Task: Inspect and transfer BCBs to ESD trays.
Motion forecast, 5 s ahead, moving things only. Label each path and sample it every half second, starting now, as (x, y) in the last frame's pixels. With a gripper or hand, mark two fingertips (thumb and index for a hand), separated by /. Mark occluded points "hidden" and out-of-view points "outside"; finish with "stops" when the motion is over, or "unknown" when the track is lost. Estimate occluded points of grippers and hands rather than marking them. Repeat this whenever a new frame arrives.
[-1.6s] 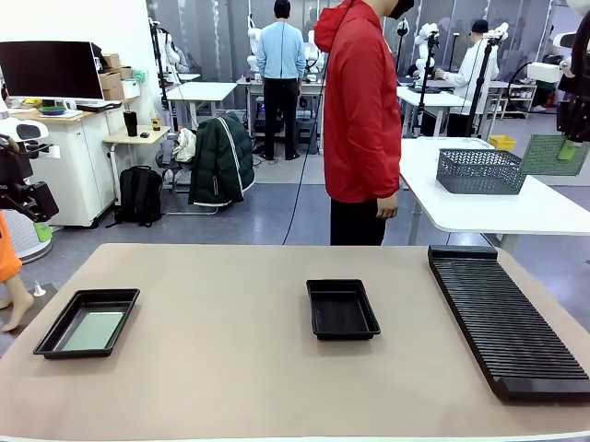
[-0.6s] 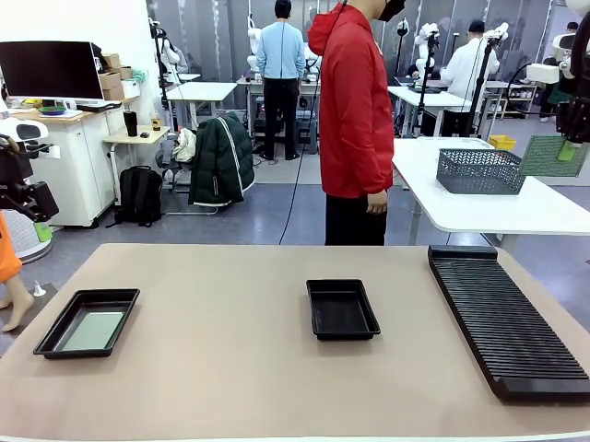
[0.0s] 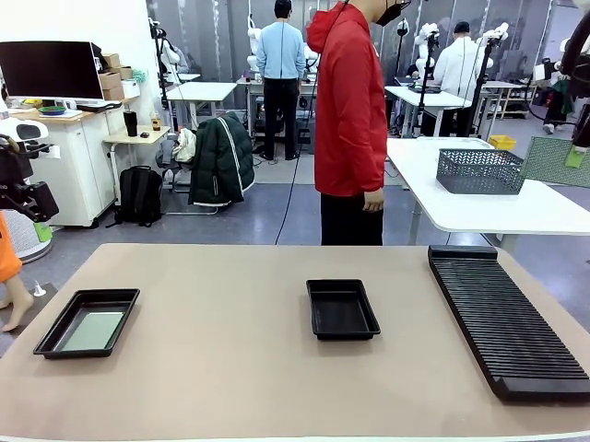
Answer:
green circuit board: (559, 162) (531, 190) (503, 218) (435, 249) (382, 262) (348, 279) (338, 289) (339, 296) (339, 299) stops
robot's right gripper: (571, 166)/(571, 166) (555, 190)/(555, 190) (502, 224)/(501, 224) (431, 254)/(430, 253) (378, 267)/(377, 266) (345, 283)/(344, 283) (335, 293)/(334, 293) (335, 301)/(334, 300) (334, 306)/(333, 306) (335, 306)/(334, 306) (340, 309)/(330, 302)

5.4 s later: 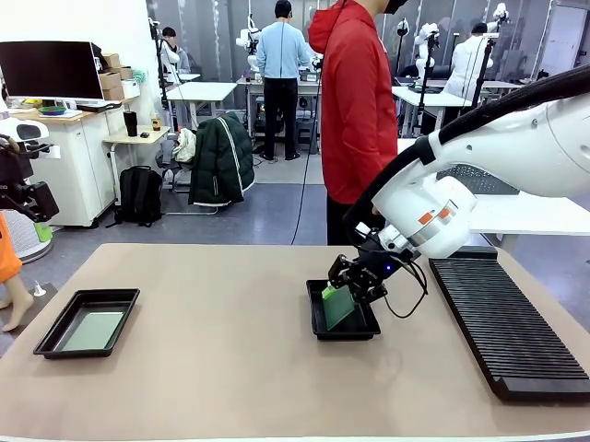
robot's left gripper: (44, 241)/outside (44, 241)/outside (44, 241)/outside (44, 241)/outside (44, 241)/outside (44, 241)/outside (44, 241)/outside (72, 229)/(26, 228) (146, 213)/(100, 213) (215, 220)/(170, 222) (262, 240)/(221, 244)
robot's right gripper: (343, 309)/(322, 295) (365, 289)/(332, 283) (402, 261)/(363, 265) (404, 261)/(365, 264) (404, 261)/(365, 264) (404, 261)/(365, 264) (404, 261)/(365, 264) (413, 260)/(373, 256) (425, 259)/(390, 244) (429, 263)/(400, 241) (431, 271)/(406, 247)

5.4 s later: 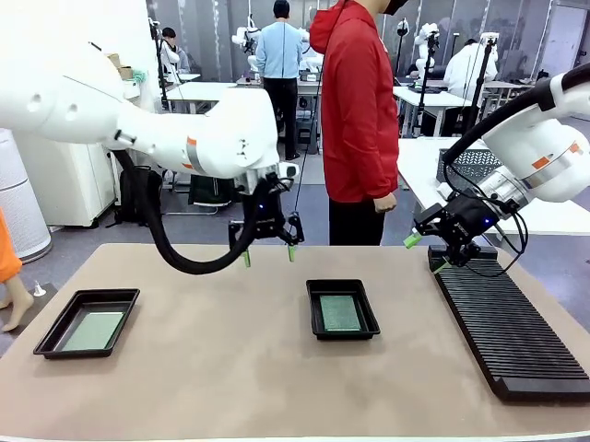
robot's left gripper: (290, 260)/(250, 264) (315, 276)/(276, 279) (328, 291)/(290, 293) (332, 302)/(294, 302) (334, 306)/(297, 307) (334, 307)/(297, 307) (332, 307)/(298, 308) (329, 307)/(302, 308) (324, 307)/(305, 308) (319, 308)/(310, 308) (316, 308)/(313, 308)

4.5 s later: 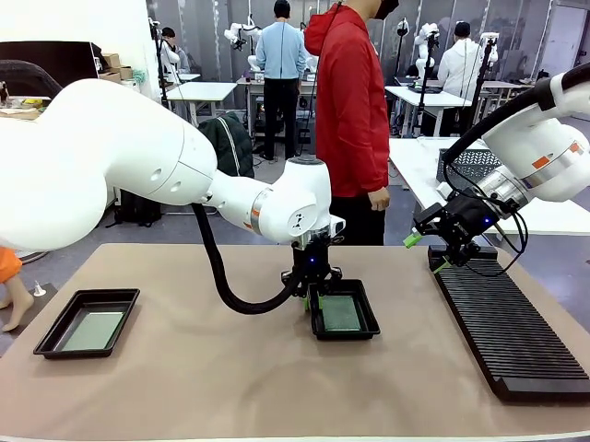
green circuit board: (339, 313) (339, 313) (340, 312) (341, 312) (330, 307) (301, 305) (258, 308) (212, 320) (197, 323) (182, 326) (178, 326)
black plastic tray: (341, 309) (341, 309) (342, 308) (344, 309) (331, 303) (299, 301) (254, 304) (206, 316) (192, 319) (177, 321) (173, 321)
human hand: (388, 205)/(383, 209) (388, 204)/(383, 209) (386, 205)/(381, 209) (389, 200)/(383, 203) (392, 204)/(387, 207) (394, 207)/(389, 211) (396, 210)/(390, 213) (397, 214)/(392, 217) (397, 217)/(391, 221) (397, 221)/(391, 225) (398, 222)/(392, 227)
robot's left gripper: (319, 308)/(310, 308) (316, 308)/(313, 308) (315, 307)/(313, 307) (316, 307)/(315, 307) (308, 298)/(306, 298) (283, 297)/(282, 297) (232, 300)/(231, 300) (189, 311)/(187, 311) (159, 319)/(158, 319) (148, 317)/(147, 317) (150, 318)/(149, 318)

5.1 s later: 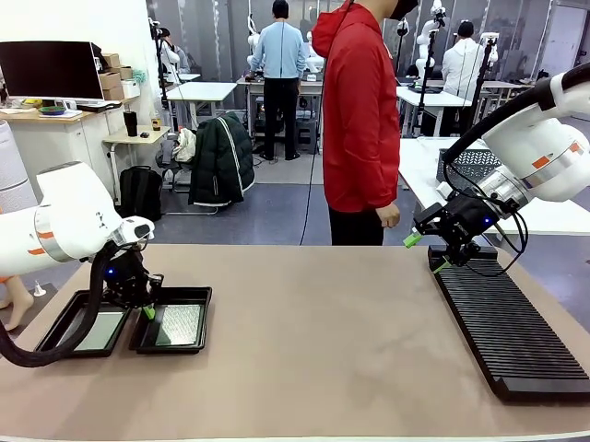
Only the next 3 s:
robot's left gripper: (151, 317)/(149, 317) (151, 317)/(150, 317) (160, 314)/(141, 318) (163, 293)/(124, 297) (151, 278)/(107, 277) stops

